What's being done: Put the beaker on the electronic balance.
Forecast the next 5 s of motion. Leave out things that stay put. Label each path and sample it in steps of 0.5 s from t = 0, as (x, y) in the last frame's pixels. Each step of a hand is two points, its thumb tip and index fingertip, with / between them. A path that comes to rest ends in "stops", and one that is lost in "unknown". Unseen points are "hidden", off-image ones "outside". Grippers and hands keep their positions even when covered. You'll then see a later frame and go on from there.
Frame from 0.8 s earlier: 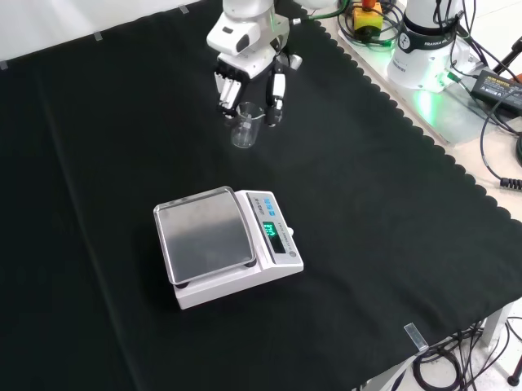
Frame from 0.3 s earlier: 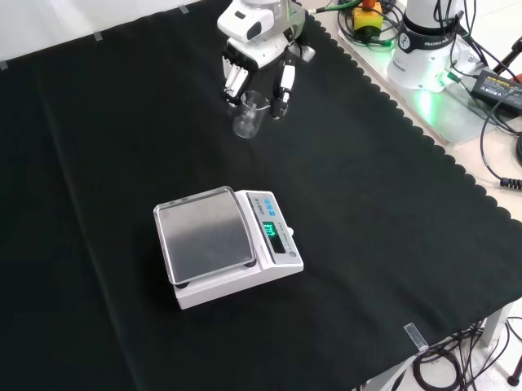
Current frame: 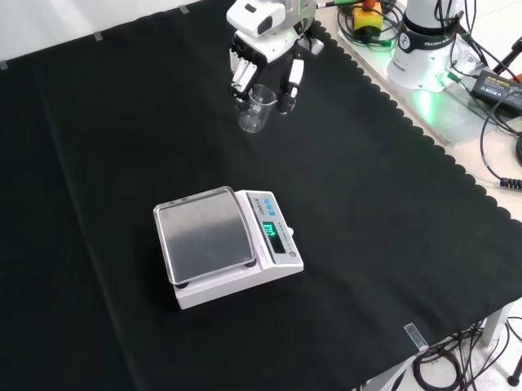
clear glass beaker: (256, 109) (249, 114) (239, 117) (233, 140) (226, 171) (217, 195) (207, 204) (197, 211) (187, 218) (190, 218) (194, 218)
white five-fingered robot hand: (283, 110)/(241, 106) (276, 113)/(232, 111) (265, 116)/(220, 116) (259, 137)/(213, 140) (252, 167)/(205, 174) (243, 188)/(198, 201) (231, 199)/(188, 213) (219, 209)/(177, 221) (206, 219)/(166, 229) (210, 219)/(170, 229) (214, 219)/(175, 231)

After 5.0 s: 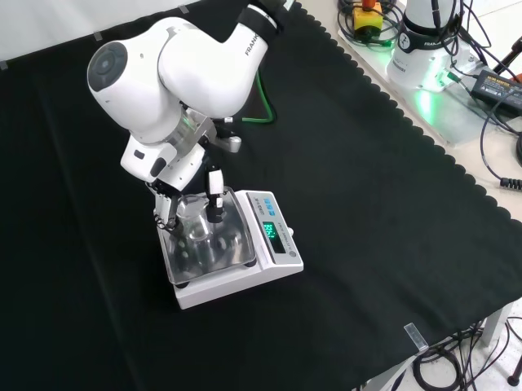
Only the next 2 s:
white five-fingered robot hand: (214, 219)/(175, 231) (214, 222)/(175, 232) (215, 219)/(173, 232) (224, 217)/(168, 232) (227, 191)/(165, 204)

